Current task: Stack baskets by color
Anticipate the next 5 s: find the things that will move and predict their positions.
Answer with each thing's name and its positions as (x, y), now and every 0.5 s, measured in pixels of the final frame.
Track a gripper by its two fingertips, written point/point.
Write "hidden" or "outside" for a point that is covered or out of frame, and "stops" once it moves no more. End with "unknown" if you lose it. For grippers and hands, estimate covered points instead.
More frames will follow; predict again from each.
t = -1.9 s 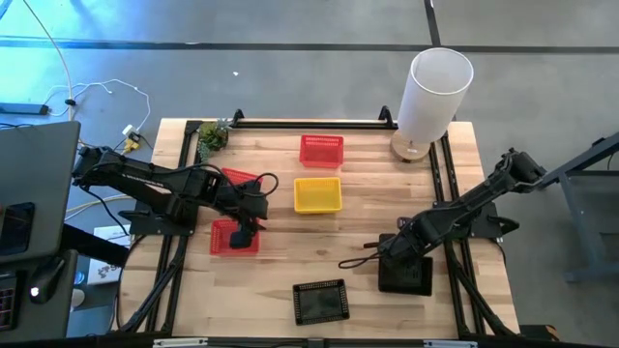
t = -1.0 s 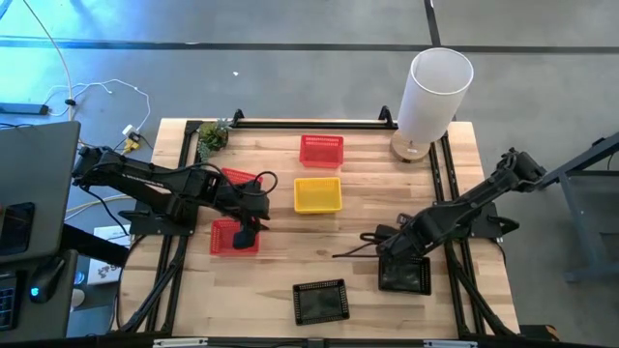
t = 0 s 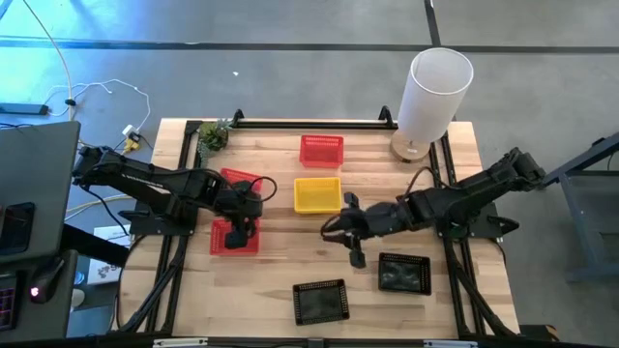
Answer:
red plastic basket: (234, 238) (234, 238) (234, 238) (234, 238) (234, 238) (234, 238) (234, 239) (231, 236) (229, 214) (229, 192) (233, 185)
robot's left gripper: (256, 219)/(256, 227) (250, 221)/(249, 229) (243, 209)/(244, 217) (235, 210)/(235, 218) (234, 214)/(234, 222) (238, 217)/(238, 225) (238, 224)/(238, 225) (235, 226)/(235, 226) (231, 196)/(231, 196) (235, 170)/(235, 170) (239, 170)/(239, 170)
robot's right gripper: (323, 239)/(323, 233) (321, 228)/(321, 222) (329, 224)/(330, 218) stops

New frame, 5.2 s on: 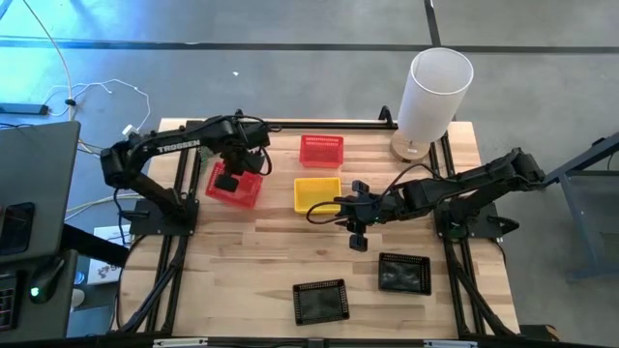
robot's left gripper: (240, 171)/(240, 171) (241, 172)/(241, 172) (245, 173)/(245, 174) (247, 171)/(246, 176) (254, 164)/(254, 169) (255, 171)/(255, 176) (255, 187)/(256, 193) stops
robot's right gripper: (335, 223)/(336, 218) (337, 228)/(338, 222) (338, 232)/(338, 226) (338, 231)/(338, 226) (334, 232)/(334, 226) (333, 232)/(333, 226) (330, 260)/(329, 255) (331, 280)/(330, 275) (331, 286)/(330, 281) stops

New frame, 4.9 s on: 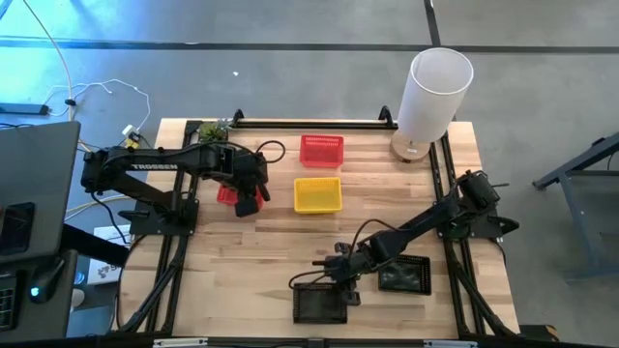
black plastic basket: (320, 303) (320, 302) (320, 289) (338, 264) (362, 243) (384, 244) (397, 257) (401, 264) (403, 268) stops
robot's right gripper: (332, 287)/(332, 282) (334, 286)/(334, 285) (334, 274)/(334, 273) (354, 247)/(354, 247) (380, 229)/(380, 229) (403, 232)/(403, 232) (412, 245)/(412, 245) (421, 254)/(421, 254) (423, 257)/(423, 257) (422, 259)/(422, 259) (423, 262)/(424, 257)

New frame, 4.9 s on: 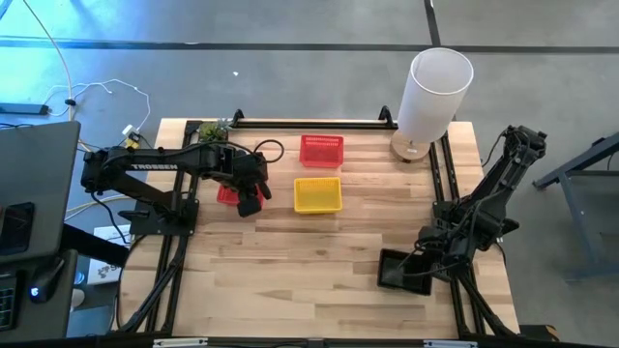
robot's left gripper: (255, 187)/(257, 192) (256, 186)/(258, 191) (257, 187)/(258, 193) (257, 201)/(257, 207) (249, 209)/(249, 215) (255, 211)/(255, 217) stops
robot's right gripper: (423, 261)/(423, 257) (422, 260)/(423, 256) (403, 245)/(404, 241) (380, 225)/(381, 221) (359, 207)/(361, 202) (341, 187)/(343, 182) (329, 173)/(331, 167) (326, 169)/(328, 163) (327, 170)/(330, 162) (330, 168)/(331, 165) (332, 161)/(332, 161)

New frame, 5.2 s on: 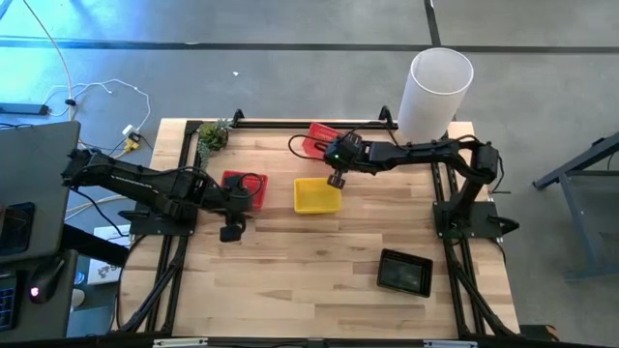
red plastic basket: (242, 189) (242, 189) (242, 189) (242, 189) (242, 189) (242, 189) (242, 189) (242, 189) (245, 189) (250, 189) (255, 188)
red plastic basket: (242, 190) (242, 190) (242, 190) (242, 190) (242, 190) (242, 190) (242, 190) (242, 190) (245, 190) (250, 190) (255, 189)
red plastic basket: (326, 144) (312, 149) (294, 167) (278, 149) (269, 149) (258, 156) (246, 173) (244, 179) (248, 181) (252, 181) (256, 181)
robot's left gripper: (252, 211)/(252, 217) (249, 206)/(250, 212) (245, 207)/(246, 212) (235, 206)/(236, 212) (232, 185)/(233, 191) stops
robot's right gripper: (332, 160)/(332, 160) (322, 168)/(322, 168) (306, 186)/(306, 186) (291, 174)/(291, 174) (277, 165)/(277, 165) (269, 177)/(269, 177) (256, 194)/(256, 194) (255, 197)/(255, 197) (256, 198)/(256, 198) (263, 197)/(263, 197) (268, 195)/(268, 195)

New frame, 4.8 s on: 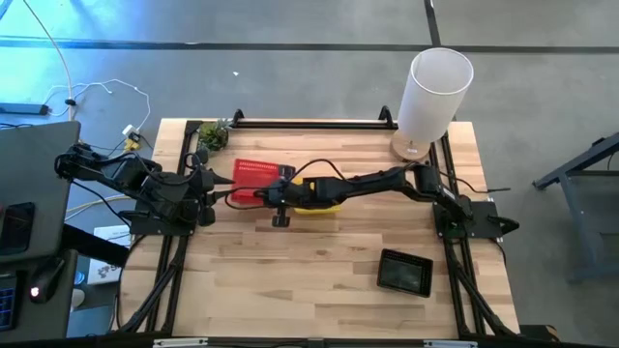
robot's left gripper: (236, 183)/(237, 190) (236, 183)/(237, 190) (236, 183)/(237, 190) (232, 184)/(233, 190) (233, 194)/(234, 200) (234, 198)/(234, 204) (234, 201)/(235, 206) (237, 204)/(237, 210) (240, 216)/(240, 222) (246, 223)/(245, 229) (245, 223)/(244, 229)
robot's right gripper: (268, 195)/(268, 195) (270, 197)/(270, 197) (270, 199)/(270, 194) (275, 197)/(276, 191) (295, 199)/(295, 193) (326, 200)/(326, 194) (333, 195)/(333, 189) (334, 198)/(335, 191) (323, 227)/(323, 220) stops

